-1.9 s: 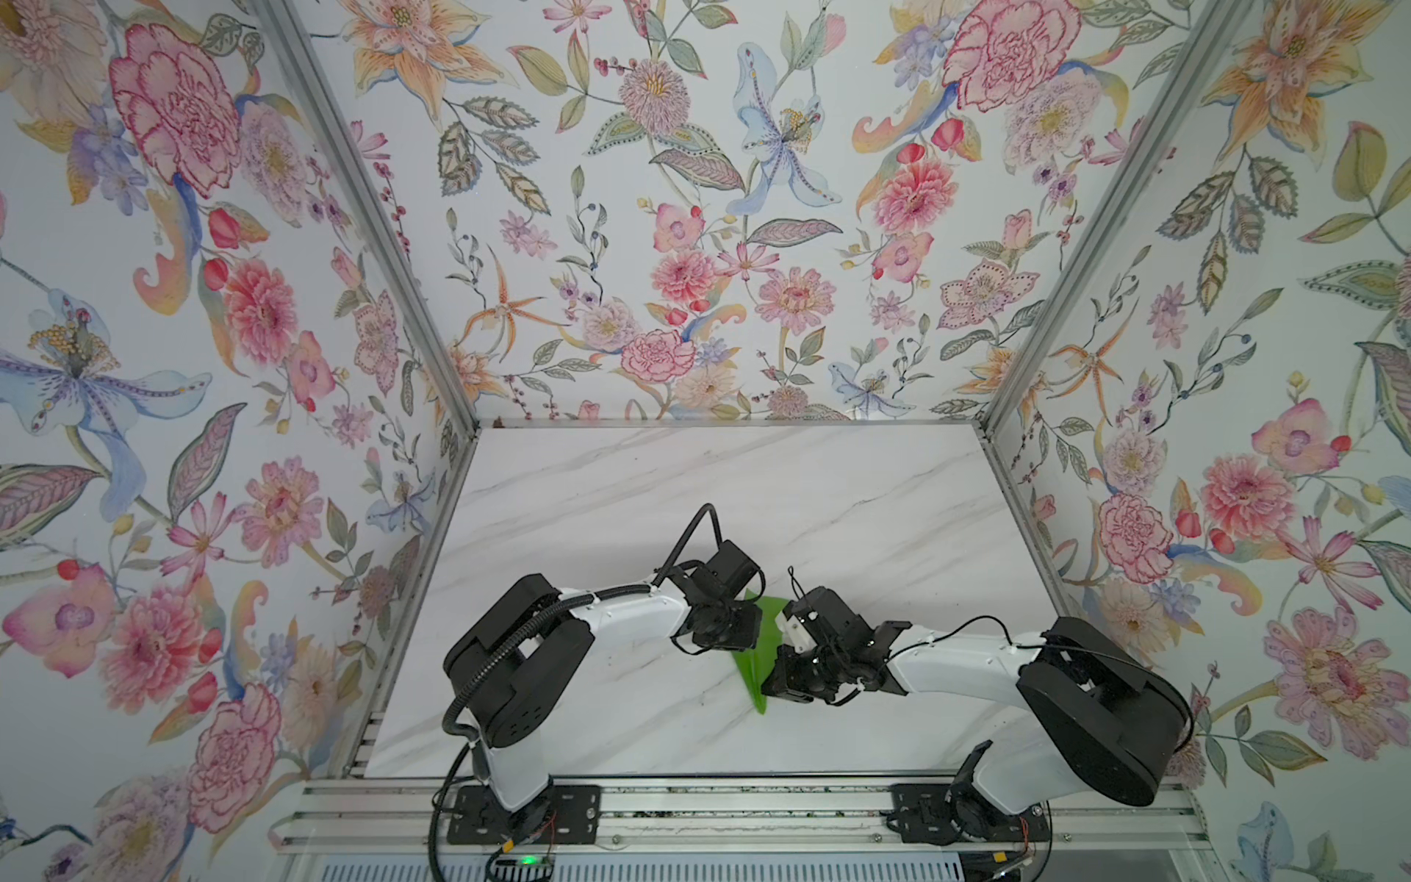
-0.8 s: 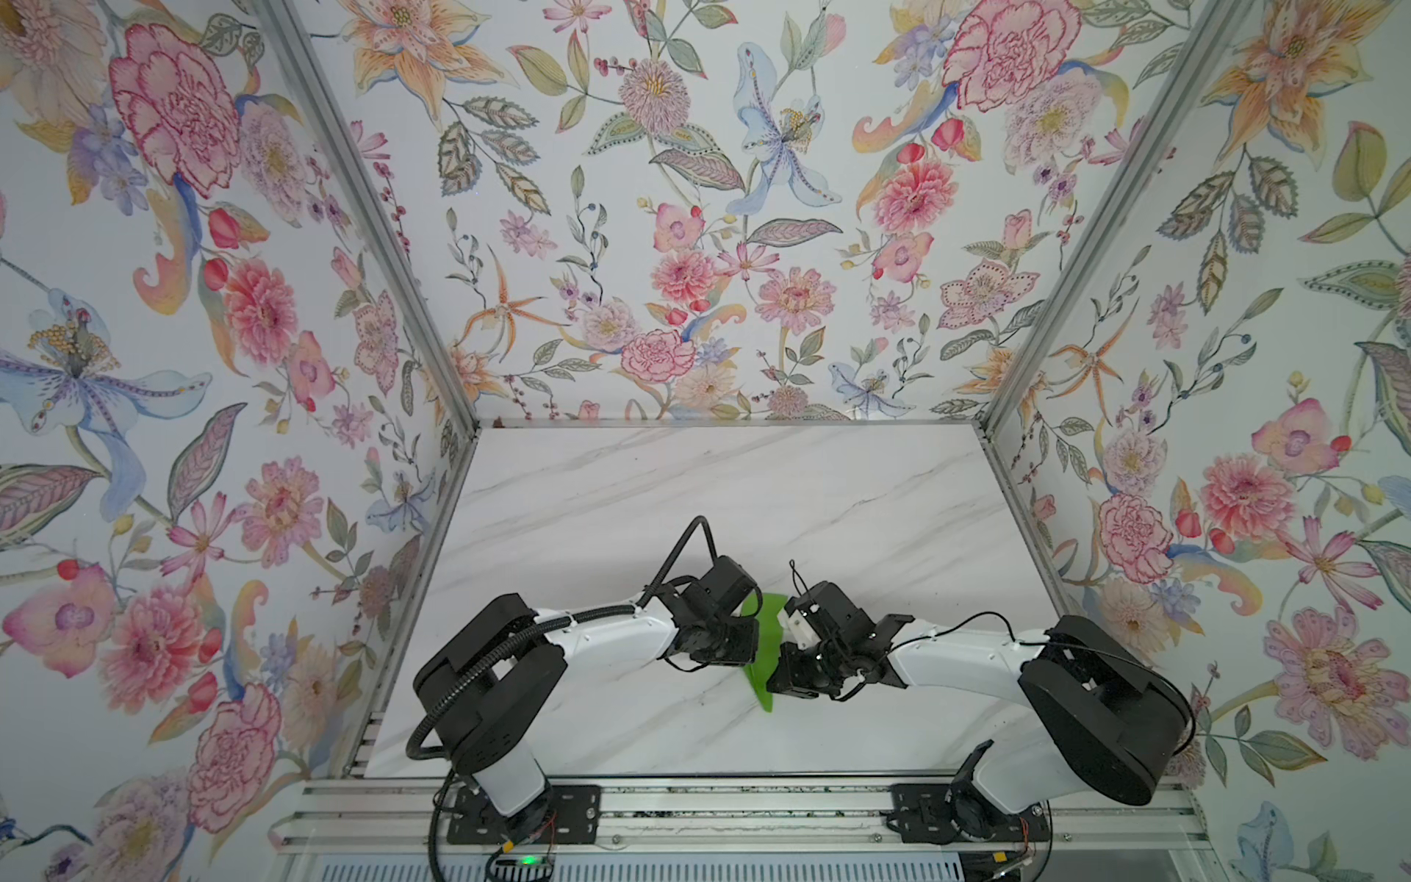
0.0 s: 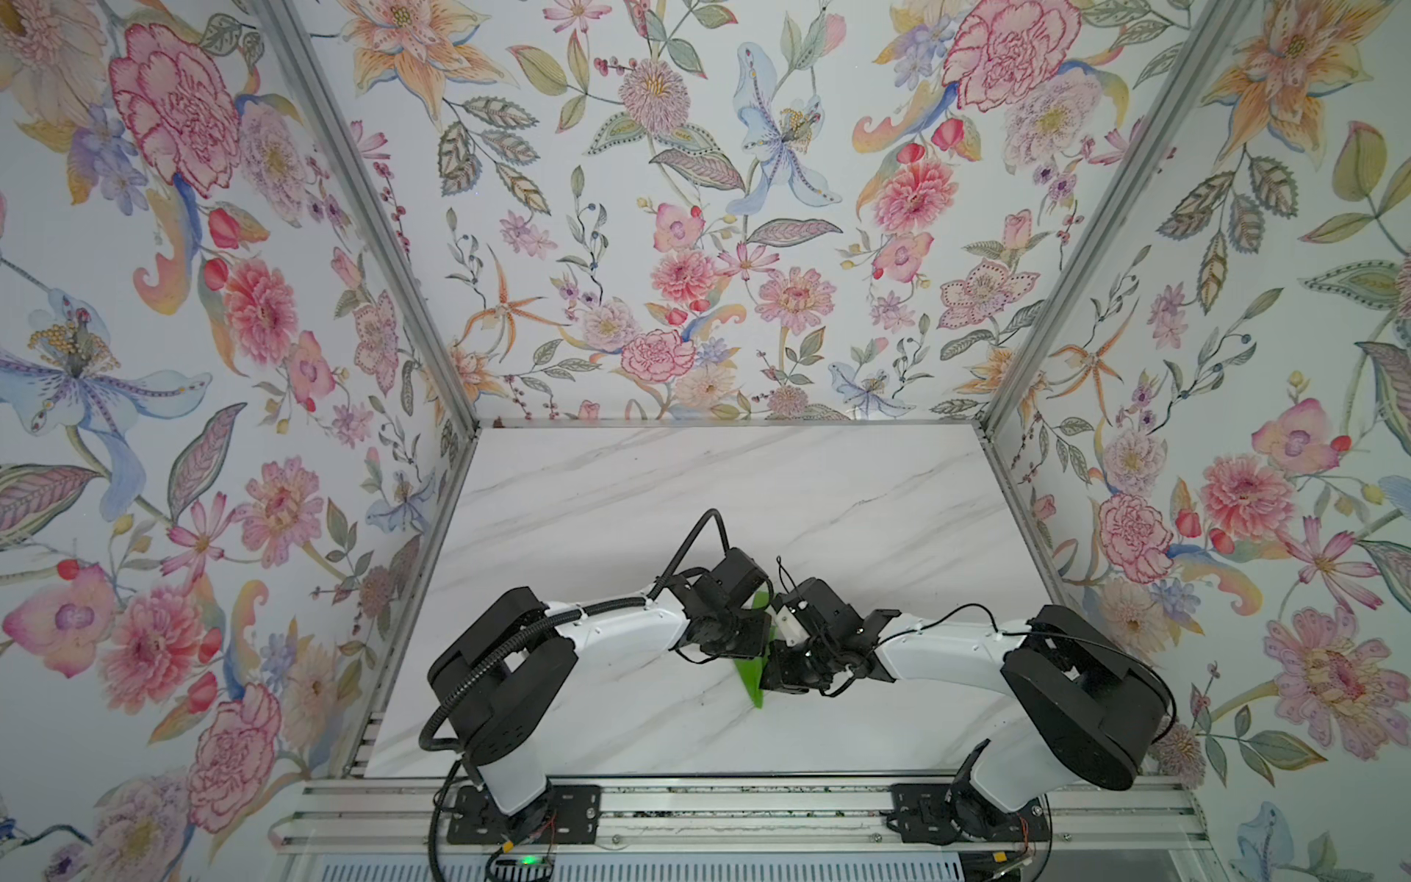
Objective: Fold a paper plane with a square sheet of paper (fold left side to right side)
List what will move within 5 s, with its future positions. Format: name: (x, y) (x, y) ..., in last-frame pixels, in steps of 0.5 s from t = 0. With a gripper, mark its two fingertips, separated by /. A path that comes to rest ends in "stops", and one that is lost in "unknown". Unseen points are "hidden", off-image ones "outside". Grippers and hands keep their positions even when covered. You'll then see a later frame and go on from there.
robot's left gripper: (763, 648)/(763, 648) (763, 650)/(764, 650) (759, 644)/(760, 644) (754, 647)/(754, 647) (751, 650)/(752, 650) (731, 659)/(731, 659) (732, 659)/(732, 659) (732, 659)/(733, 659) (734, 657)/(734, 657) (735, 653)/(735, 653) (749, 646)/(749, 646)
robot's right gripper: (758, 685)/(758, 685) (760, 684)/(763, 684) (765, 673)/(775, 675) (764, 668)/(765, 669) (748, 664)/(749, 664) (738, 664)/(742, 666) (748, 657)/(757, 662) (744, 673)/(752, 679) stops

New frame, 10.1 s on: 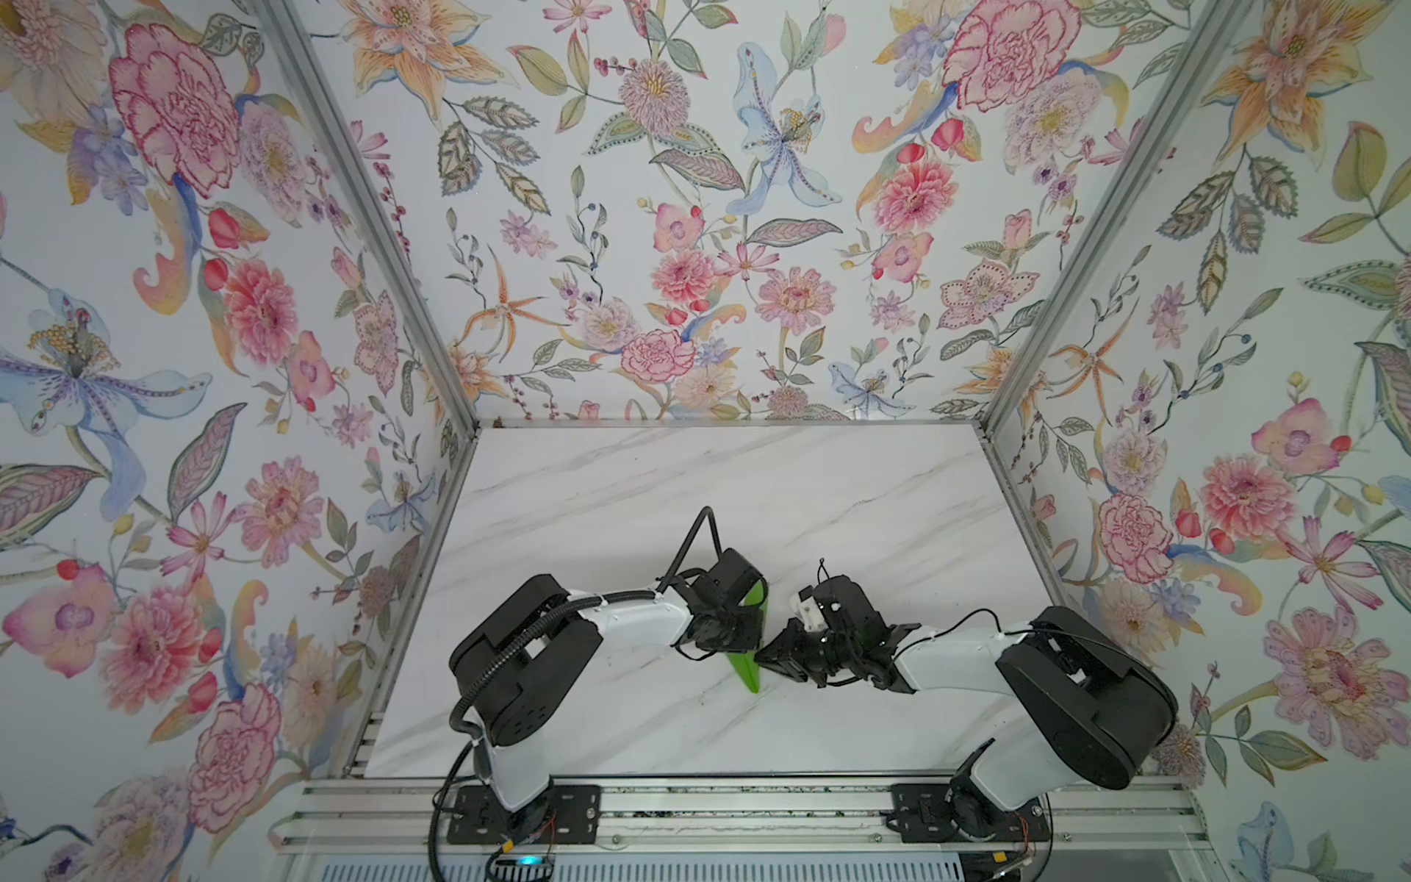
green paper sheet: (741, 626) (732, 633) (725, 635) (722, 633) (718, 635) stops

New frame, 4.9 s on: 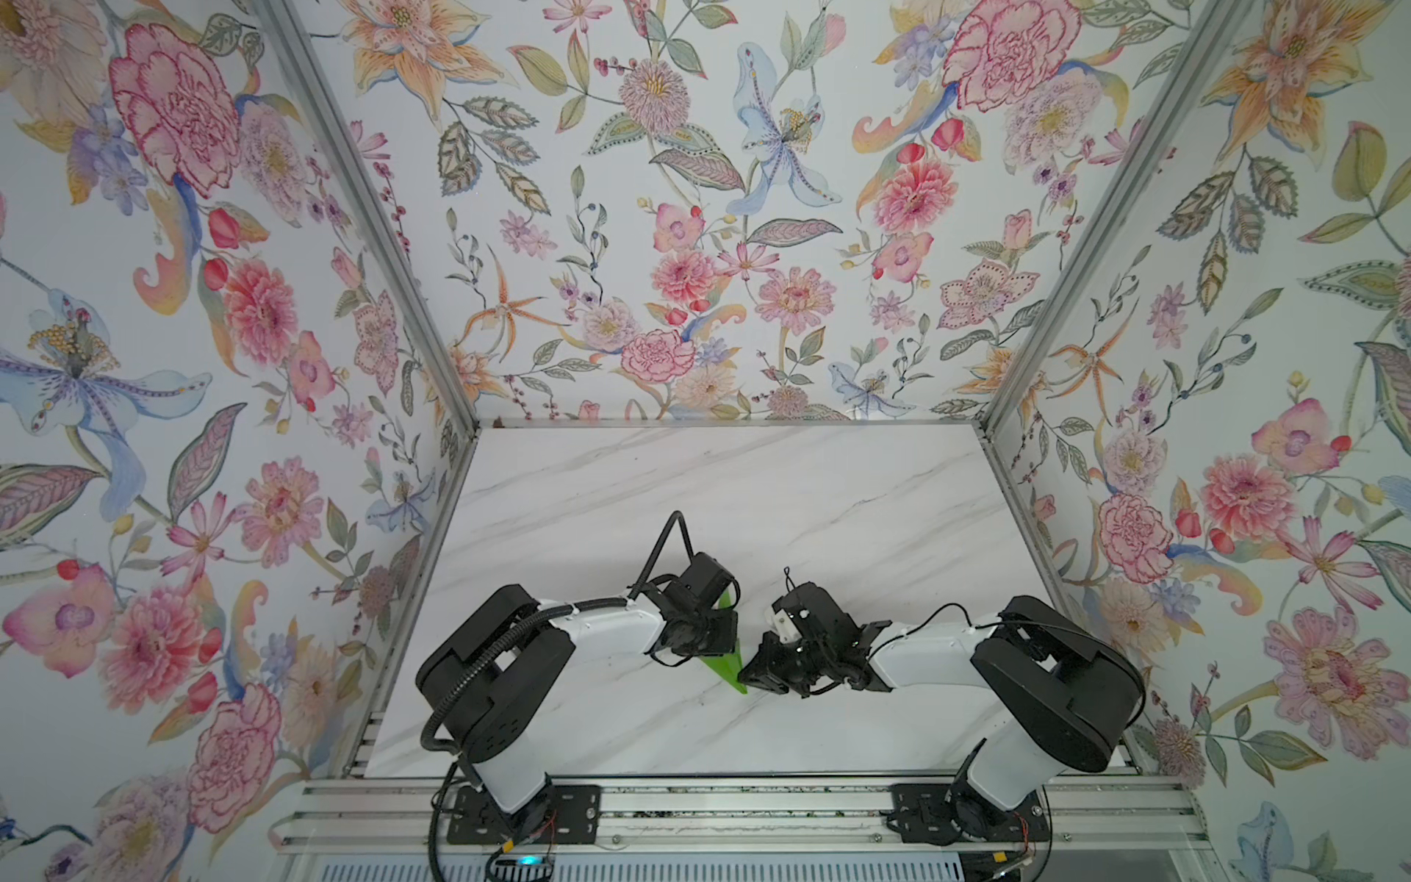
robot's left gripper: (727, 642)/(728, 642) (728, 629)/(729, 629) (726, 627)/(726, 627) (730, 622)/(730, 622) (733, 618)/(733, 618) (718, 610)/(721, 610) (736, 627)/(737, 627) stops
robot's right gripper: (739, 679)/(739, 680) (736, 681)/(736, 681) (736, 681)/(736, 681) (742, 656)/(751, 661) (732, 645)/(732, 645) (734, 647)/(734, 647) (734, 647)/(734, 647) (736, 647)/(737, 647) (731, 641)/(732, 641) (735, 654)/(735, 654) (745, 668)/(745, 669)

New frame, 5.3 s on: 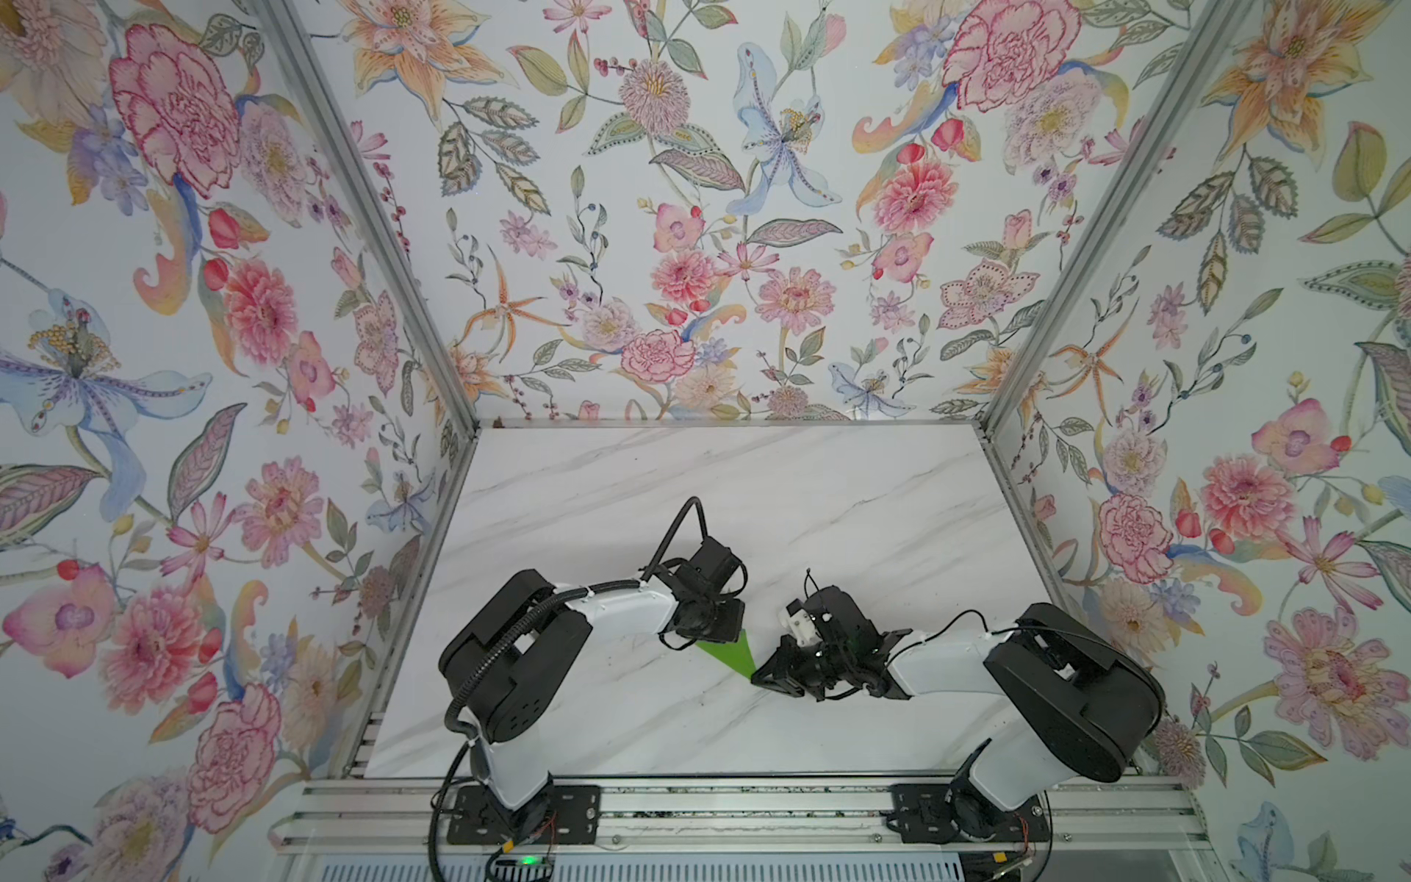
green paper sheet: (717, 633) (717, 633) (715, 633) (709, 635) (708, 635) (707, 635) (705, 635) (705, 637) (700, 648) (694, 655) (707, 637)
robot's left gripper: (730, 630)/(730, 630) (731, 628)/(731, 628) (731, 628)/(731, 628) (720, 628)/(724, 629) (722, 638)/(722, 638) (704, 631)/(704, 631) (683, 622)/(683, 622) (660, 613)/(660, 613) (632, 609)/(633, 609) (669, 645)/(669, 645) (691, 627)/(692, 627)
robot's right gripper: (754, 682)/(754, 682) (748, 661)/(749, 661) (738, 652)/(738, 652) (742, 657)/(742, 657) (742, 657)/(742, 657) (743, 658)/(743, 658) (743, 657)/(744, 657) (745, 658)/(746, 658) (736, 678)/(736, 678) (722, 681)/(722, 681) (730, 651)/(738, 656)

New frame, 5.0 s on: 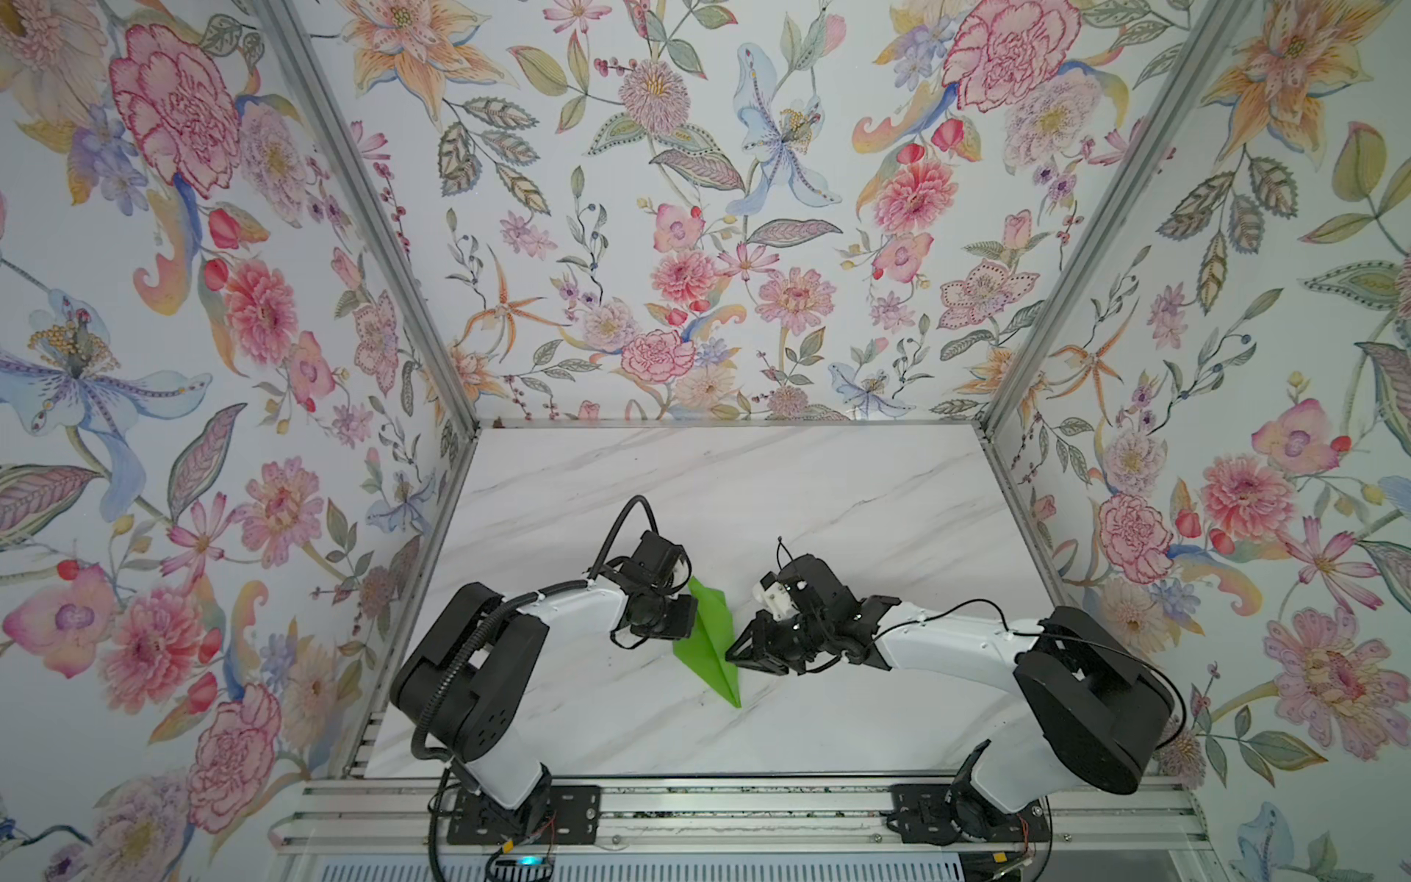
green paper sheet: (705, 637) (720, 631) (725, 631) (741, 618) (784, 584) (776, 606) (760, 621) stops
robot's left gripper: (690, 628)/(690, 628) (708, 615)/(708, 615) (714, 614)/(714, 614) (706, 613)/(706, 613) (673, 554)/(691, 556) (615, 576)/(641, 572) (675, 604)/(698, 602) (721, 633)/(748, 632) (733, 636)/(759, 635) (739, 645)/(758, 643) (746, 643)/(752, 642)
robot's right gripper: (727, 657)/(735, 661) (756, 647)/(767, 655) (737, 636)/(745, 644) (749, 640)/(749, 640) (789, 591)/(789, 591) (740, 637)/(755, 632) (767, 625)/(782, 624) (786, 660)/(788, 660) (756, 663)/(757, 663) (751, 661)/(751, 661) (746, 657)/(747, 658)

